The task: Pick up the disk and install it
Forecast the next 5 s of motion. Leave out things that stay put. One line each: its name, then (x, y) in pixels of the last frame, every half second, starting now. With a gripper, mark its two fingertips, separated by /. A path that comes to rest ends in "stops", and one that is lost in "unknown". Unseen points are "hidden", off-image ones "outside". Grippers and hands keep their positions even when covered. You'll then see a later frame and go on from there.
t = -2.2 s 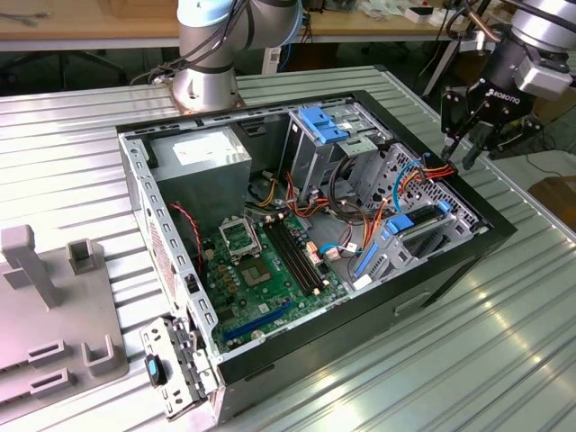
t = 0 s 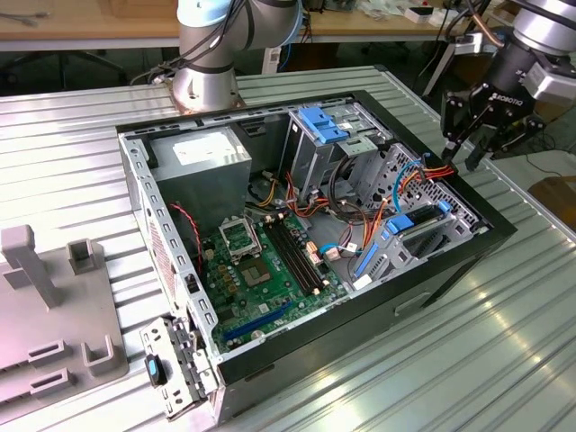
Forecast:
gripper: (447, 156)/(469, 161) (447, 158)/(469, 161) (447, 160)/(467, 163) (445, 163)/(465, 165) (444, 164)/(463, 164) (442, 161)/(458, 162) (448, 161)/(452, 162) (452, 155)/(457, 156) stops

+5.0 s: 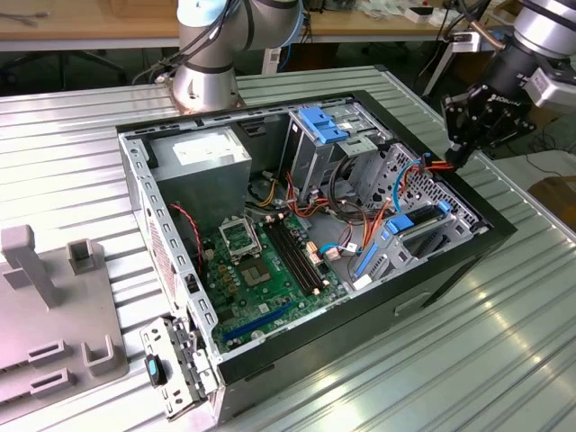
gripper: (451, 157)/(456, 158) (447, 158)/(452, 159) (442, 160)/(447, 161) (442, 160)/(447, 161) (439, 161)/(445, 163) (438, 162)/(443, 164) stops

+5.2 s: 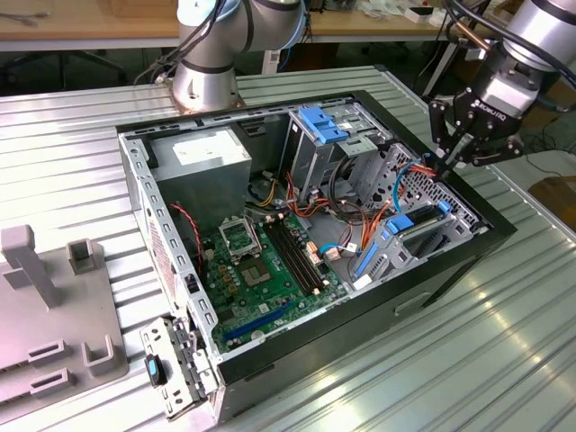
red and orange SATA power cable: (418, 170) (417, 171) (416, 172) (415, 173) (414, 174) (413, 175) (413, 177) (413, 178) (416, 183) (415, 187) (414, 189)
gripper: (441, 167)/(445, 169) (442, 169)/(446, 172) (442, 171)/(446, 174) (439, 172)/(443, 175) (436, 174)/(440, 177) (435, 176)/(439, 179) (436, 177)/(439, 181) (435, 179)/(439, 182) (440, 187)/(443, 190) (435, 190)/(439, 194) (436, 192)/(439, 196)

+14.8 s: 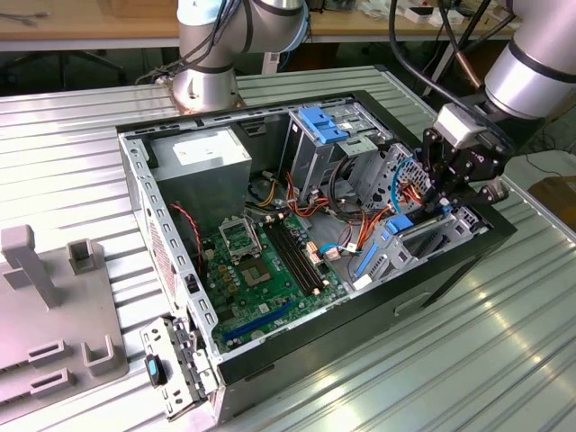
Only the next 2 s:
gripper: (431, 201)/(435, 205) (438, 188)/(445, 196) (441, 192)/(442, 192) (444, 188)/(444, 188) (446, 184)/(446, 184)

